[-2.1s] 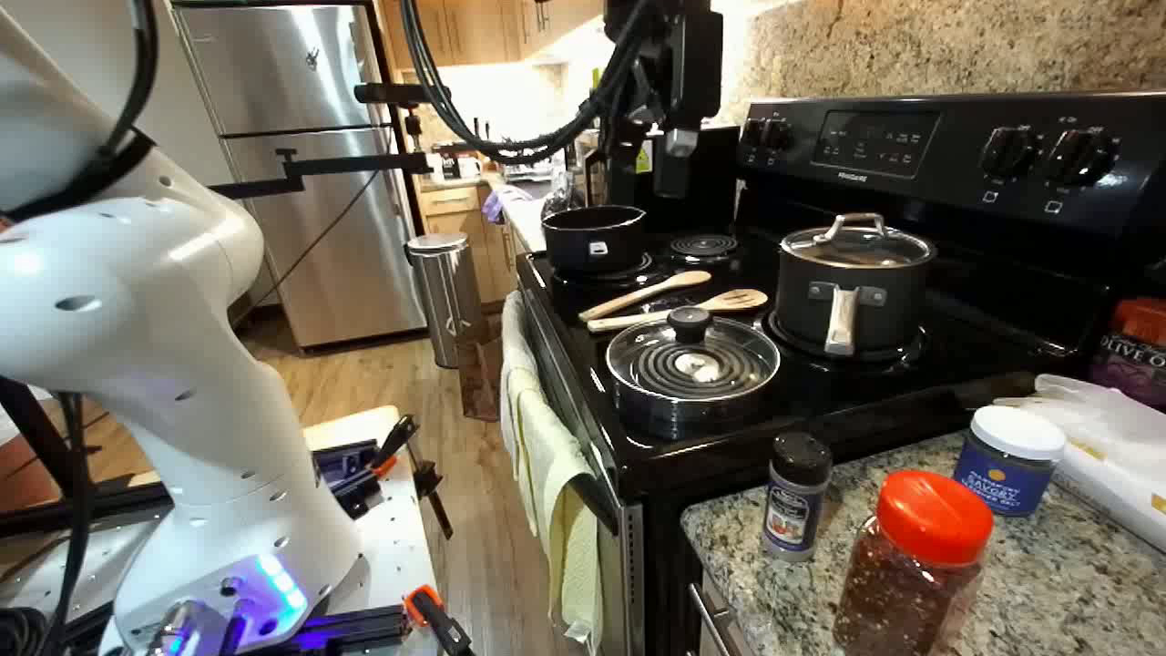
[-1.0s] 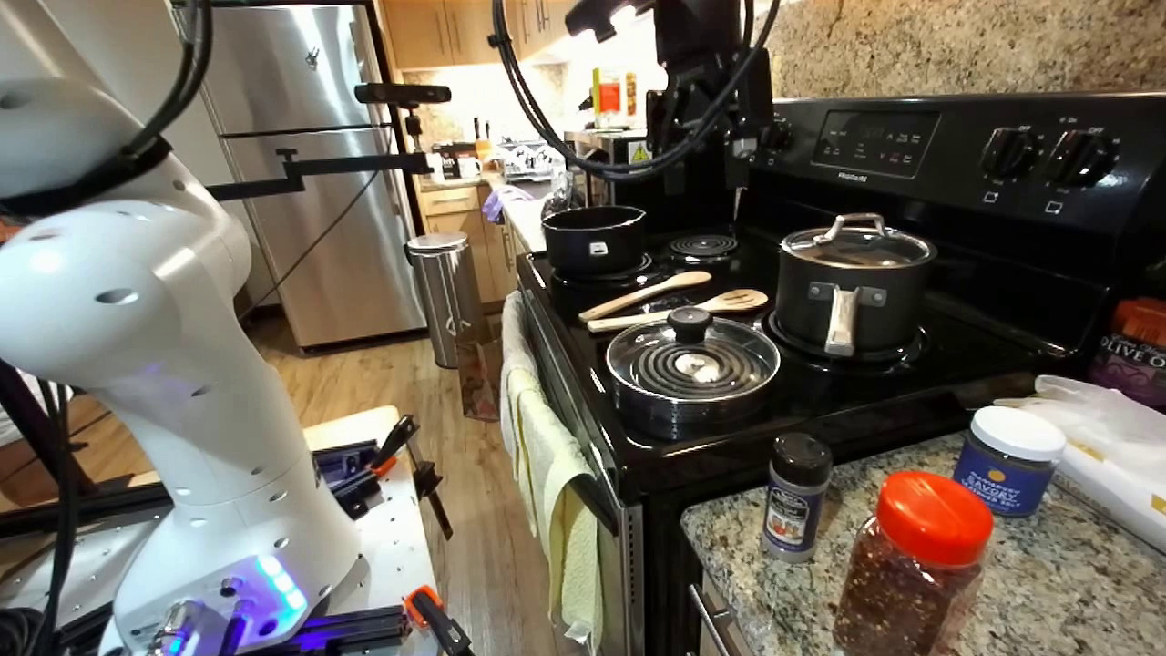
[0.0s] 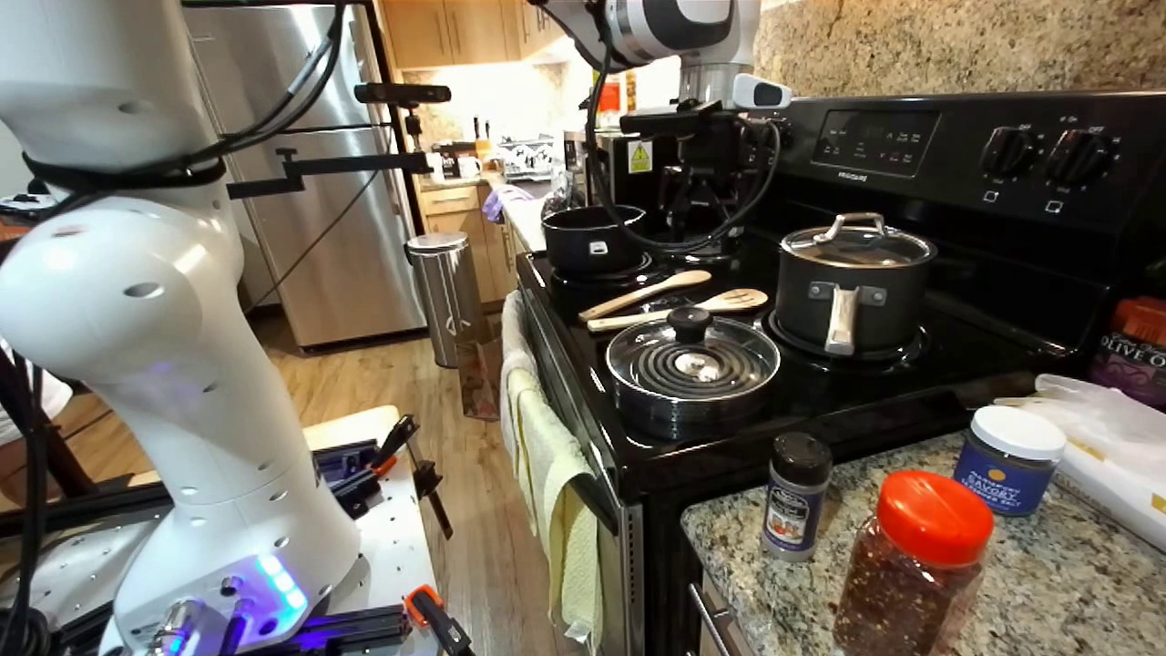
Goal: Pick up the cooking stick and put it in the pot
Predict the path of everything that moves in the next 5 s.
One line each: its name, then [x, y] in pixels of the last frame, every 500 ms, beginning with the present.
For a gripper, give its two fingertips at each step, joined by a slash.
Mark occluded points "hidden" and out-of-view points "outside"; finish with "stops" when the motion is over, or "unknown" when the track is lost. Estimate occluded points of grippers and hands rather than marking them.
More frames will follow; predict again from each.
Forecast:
slotted wooden spoon: [683, 310] [683, 310] [683, 310] [683, 310] [683, 310] [683, 310] [683, 309] [684, 307] [686, 303] [685, 291] [683, 256]
gripper: [726, 255]/[679, 246] [728, 254]/[681, 245] [705, 276]/[667, 262] [666, 305]/[639, 288] [657, 322]/[640, 302] [656, 328]/[645, 311] [655, 322]/[650, 315] [655, 321]/[650, 316] [660, 316]/[654, 311] [666, 304]/[660, 300] [666, 270]/[657, 268]

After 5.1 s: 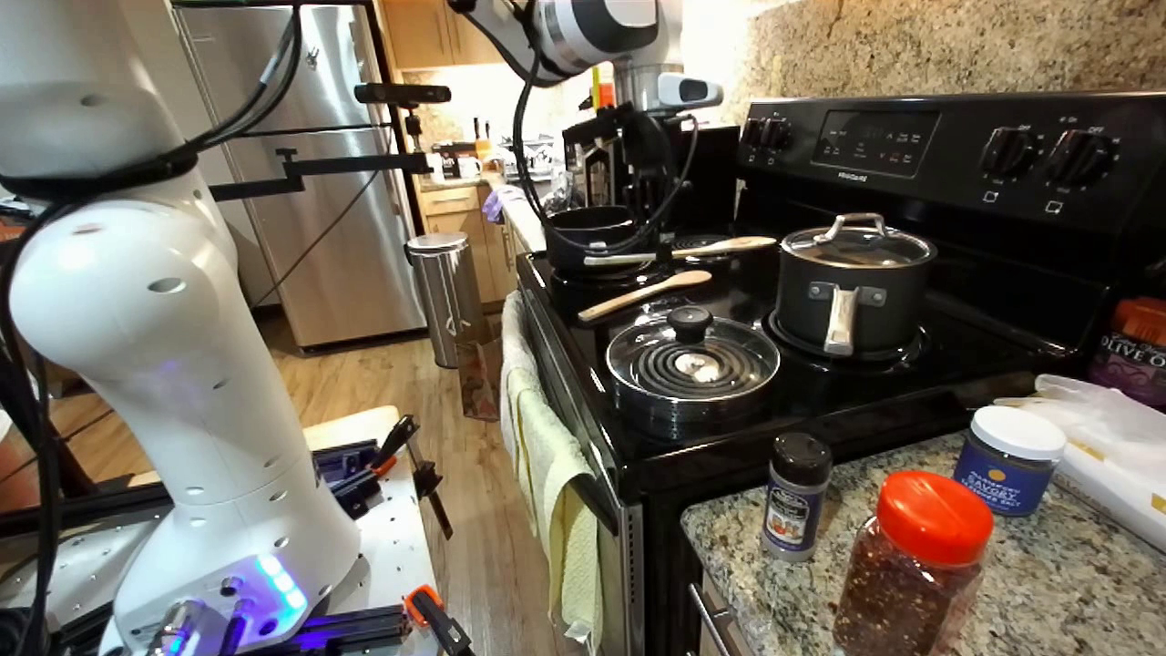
slotted wooden spoon: [683, 251] [644, 213] [603, 183] [590, 179] [591, 185] [597, 196] [605, 207] [613, 214] [614, 217] [611, 220] [605, 228]
gripper: [664, 261]/[655, 260] [637, 210]/[624, 211] [605, 183]/[590, 186] [597, 177]/[582, 181] [600, 182]/[586, 186] [608, 191]/[595, 194] [620, 202]/[608, 205] [628, 210]/[615, 212] [629, 215]/[616, 218] [625, 216]/[608, 219] [638, 203]/[600, 209]

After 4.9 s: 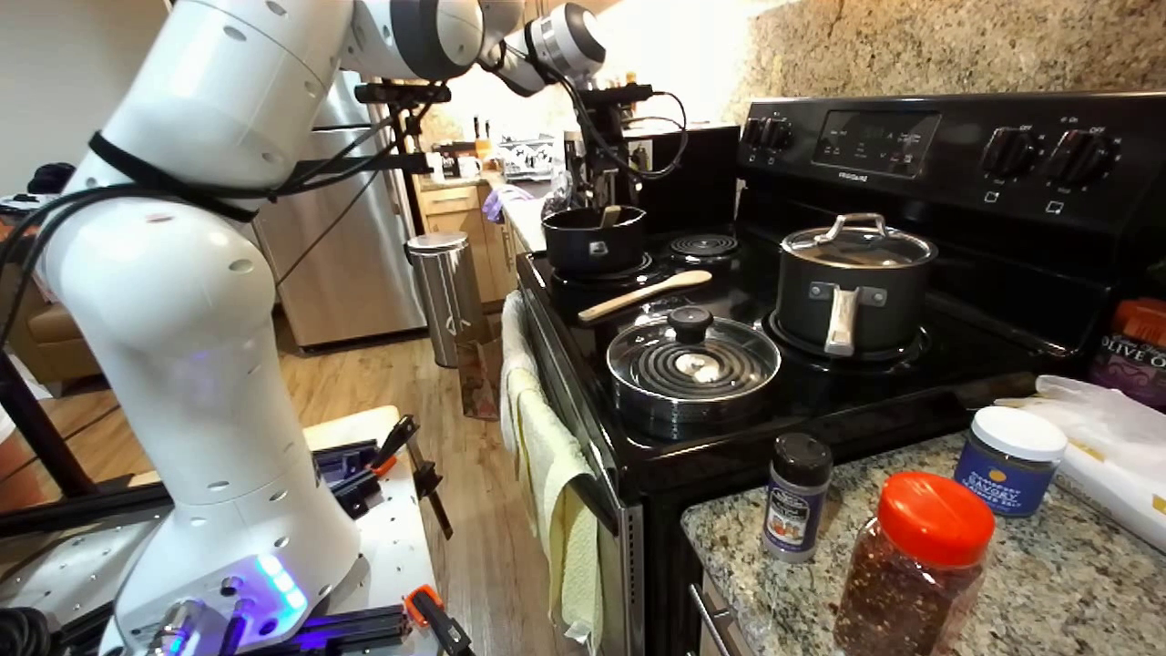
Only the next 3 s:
gripper: [636, 205]/[600, 211] [657, 179]/[610, 189] [697, 145]/[643, 156] [728, 144]/[669, 158] [724, 182]/[665, 197] [703, 223]/[651, 227] [690, 216]/[639, 218]

